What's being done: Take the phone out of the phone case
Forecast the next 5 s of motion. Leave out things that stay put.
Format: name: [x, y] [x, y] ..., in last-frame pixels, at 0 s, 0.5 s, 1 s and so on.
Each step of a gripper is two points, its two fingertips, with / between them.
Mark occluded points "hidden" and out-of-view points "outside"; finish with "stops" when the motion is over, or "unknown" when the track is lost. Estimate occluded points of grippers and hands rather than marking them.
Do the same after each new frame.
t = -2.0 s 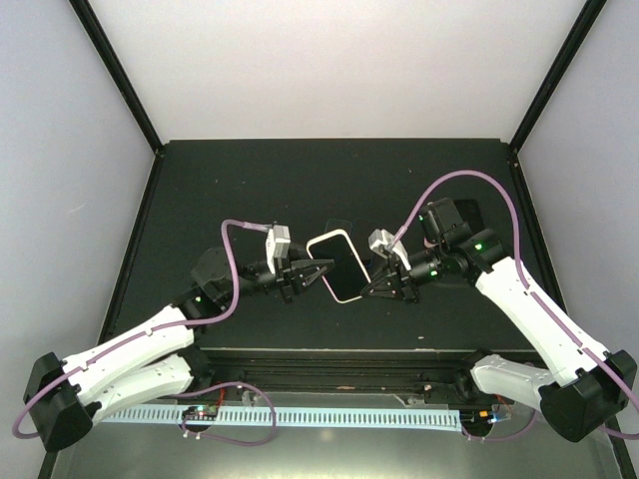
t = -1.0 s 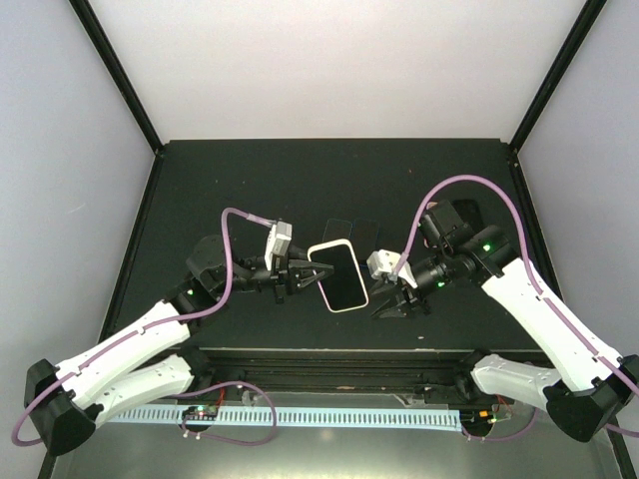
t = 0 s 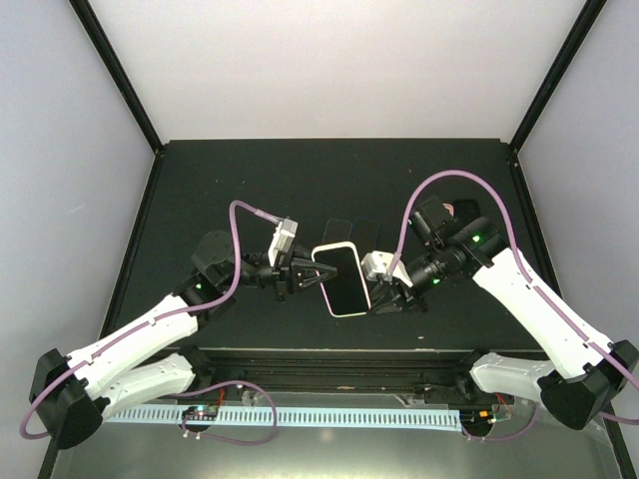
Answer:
black-screened phone: [341, 279] [341, 280] [341, 280] [338, 272] [334, 267] [334, 264] [340, 264] [343, 258] [374, 244] [392, 251] [396, 255]
cream phone case: [341, 279] [341, 280] [341, 280] [338, 272] [334, 266] [334, 263] [340, 263] [343, 257] [375, 244] [393, 251] [397, 254]
left gripper: [337, 270]/[333, 275] [337, 269]/[333, 275] [337, 268]/[333, 274] [334, 261]/[330, 267] [331, 256]/[327, 262] [331, 254]/[326, 260] [338, 253]/[334, 259] [343, 253]/[338, 259] [343, 258]/[338, 265] [376, 267]/[374, 277] [383, 265]/[383, 274]
right gripper: [368, 312]/[369, 296] [366, 312]/[367, 298] [362, 312]/[363, 300] [364, 297]/[365, 283] [360, 290]/[361, 277] [360, 283]/[361, 273] [363, 280]/[363, 271] [365, 275]/[365, 268] [387, 263]/[388, 265] [402, 263]/[403, 269] [408, 263]/[408, 269]

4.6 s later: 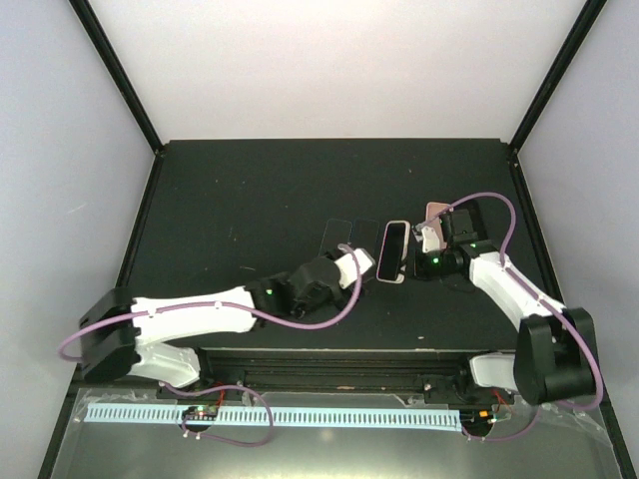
black-screened phone: [392, 251] [396, 255] [399, 258] [396, 258] [395, 258] [391, 253] [392, 246] [392, 246] [387, 242] [368, 233] [350, 234]
cream phone case: [393, 251] [397, 255] [400, 257] [398, 257] [397, 257] [393, 252] [395, 245] [397, 245] [401, 244] [408, 244] [408, 245]
left gripper: [376, 267]/[374, 277] [384, 265]/[384, 274] [390, 263]/[393, 271] [387, 263]/[392, 271] [387, 264]/[392, 272] [384, 263]/[390, 269] [383, 256]/[389, 262] [382, 256]/[389, 259] [379, 247]/[385, 250] [362, 239]/[368, 242] [347, 241]/[352, 244]

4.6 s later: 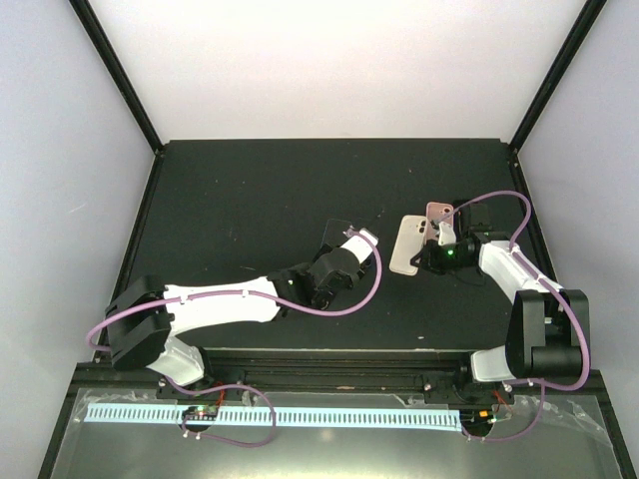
black-screened phone: [366, 233] [344, 234] [323, 236] [304, 238] stops
cream phone case: [408, 244] [408, 245] [408, 245] [407, 246] [407, 246] [409, 239] [410, 223] [406, 213] [403, 220] [402, 226] [402, 226]
left gripper: [360, 238]/[366, 242] [342, 241]/[347, 245] [323, 244]/[327, 249] [307, 247]/[311, 253] [302, 249]/[307, 252] [290, 242]/[298, 244] [280, 244]/[285, 249] [279, 255]/[278, 267] [276, 252]/[275, 265] stops
right gripper: [410, 260]/[414, 264] [410, 261]/[414, 265] [410, 261]/[414, 265] [410, 262]/[414, 266] [410, 262]/[414, 266] [412, 255]/[416, 260] [413, 240]/[417, 245] [410, 229]/[414, 233] [408, 232]/[414, 230] [413, 233]/[420, 223] [425, 224]/[432, 232]

